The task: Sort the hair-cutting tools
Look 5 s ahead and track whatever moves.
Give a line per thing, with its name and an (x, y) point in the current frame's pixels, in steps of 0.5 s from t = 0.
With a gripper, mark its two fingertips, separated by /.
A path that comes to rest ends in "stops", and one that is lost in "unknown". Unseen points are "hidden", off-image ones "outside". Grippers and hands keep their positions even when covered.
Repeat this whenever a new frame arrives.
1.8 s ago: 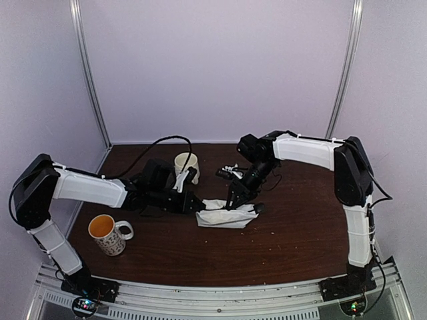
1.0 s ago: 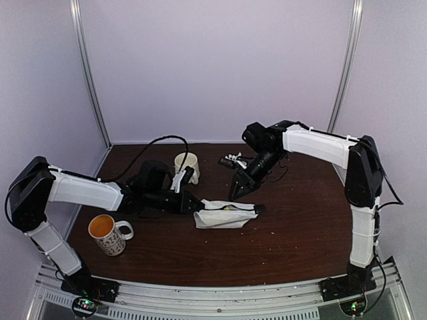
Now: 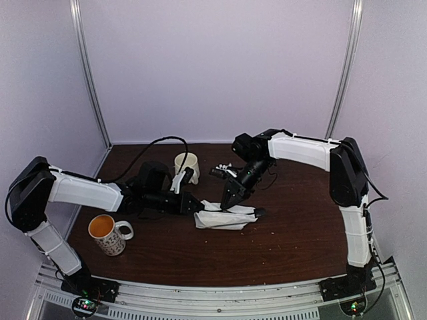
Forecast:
robot's right gripper: (222, 209)/(225, 208) (223, 211)/(225, 211) (222, 214)/(225, 213) (220, 216)/(223, 214) (223, 210)/(225, 208) (225, 208)/(228, 206) (225, 207)/(227, 205) (232, 203)/(233, 202) (228, 204)/(231, 202) (216, 209)/(221, 208) (217, 210)/(220, 209)

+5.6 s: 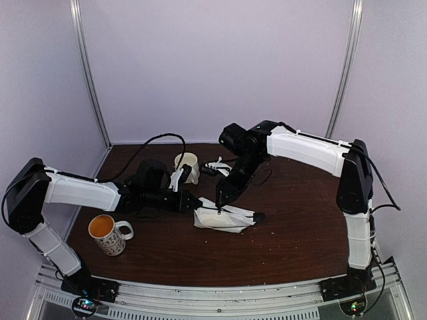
robot's right gripper: (218, 206)/(224, 201) (216, 211)/(222, 204) (220, 211)/(223, 206) (223, 204)/(225, 201) (217, 204)/(222, 200) (215, 209)/(218, 206) (218, 202)/(219, 202) (222, 198)/(223, 197) (222, 199)/(224, 198) (226, 204)/(230, 202) (224, 210)/(228, 208)

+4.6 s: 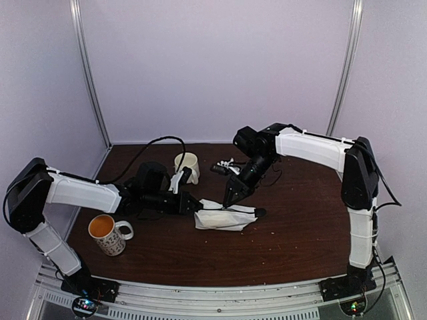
robot's right gripper: (225, 206)/(230, 204) (224, 209)/(228, 207) (222, 212)/(226, 211) (222, 212)/(225, 210) (222, 213)/(224, 212) (225, 209)/(225, 209) (236, 212)/(236, 212) (231, 204)/(234, 202) (223, 214)/(227, 212) (220, 214)/(223, 213) (226, 210)/(228, 210)

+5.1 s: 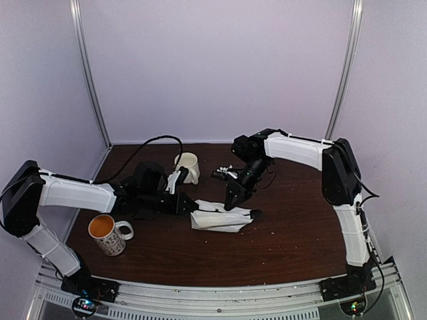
robot's right gripper: (226, 209)/(229, 209) (218, 211)/(223, 211) (215, 212)/(218, 212) (216, 210)/(219, 210) (215, 207)/(218, 206) (213, 209)/(217, 207) (216, 210)/(220, 207) (215, 215)/(219, 213) (217, 214)/(219, 213) (222, 208)/(223, 208) (222, 208)/(225, 206)

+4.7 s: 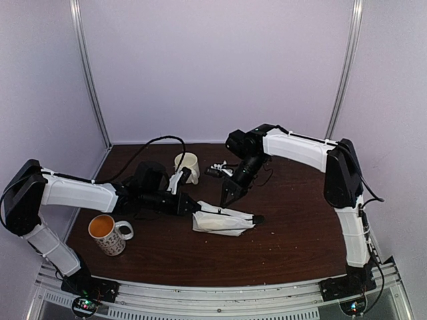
white zippered pouch: (222, 220) (222, 220) (222, 220) (222, 220) (221, 220) (218, 219) (216, 218) (216, 218) (216, 218) (214, 216) (211, 214)
robot's left gripper: (199, 208)/(200, 208) (199, 208)/(200, 208) (199, 208)/(200, 208) (199, 209)/(200, 209) (199, 209)/(200, 209) (197, 207)/(197, 207) (191, 209)/(192, 209) (194, 207)/(194, 207) (194, 207)/(194, 207) (194, 207)/(194, 207) (192, 202)/(192, 202)
robot's right gripper: (223, 207)/(223, 206) (220, 207)/(223, 206) (218, 208)/(221, 207) (218, 211)/(221, 210) (219, 212)/(220, 211) (223, 208)/(224, 207) (233, 203)/(235, 203) (222, 218)/(225, 217) (217, 218)/(222, 217) (215, 212)/(218, 213) (213, 209)/(217, 210)

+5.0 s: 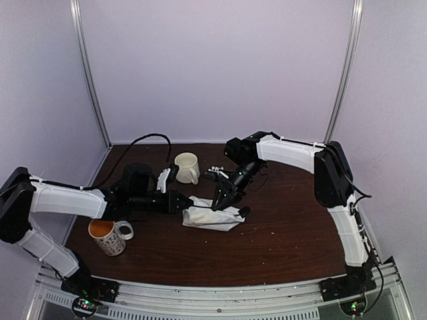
robot's left gripper: (192, 203)/(193, 203) (192, 200)/(193, 200) (192, 202)/(192, 202) (190, 199)/(190, 199) (192, 199)/(193, 199) (193, 199)/(193, 199) (193, 199)/(193, 199) (193, 199)/(194, 199) (193, 199)/(194, 199) (181, 204)/(181, 204) (170, 195)/(179, 197)
robot's right gripper: (213, 210)/(217, 211) (213, 209)/(216, 210) (212, 208)/(214, 209) (216, 204)/(216, 204) (217, 203)/(217, 203) (217, 199)/(219, 200) (216, 200)/(218, 201) (212, 203)/(214, 204) (214, 201)/(214, 201) (235, 194)/(235, 195) (248, 178)/(251, 179)

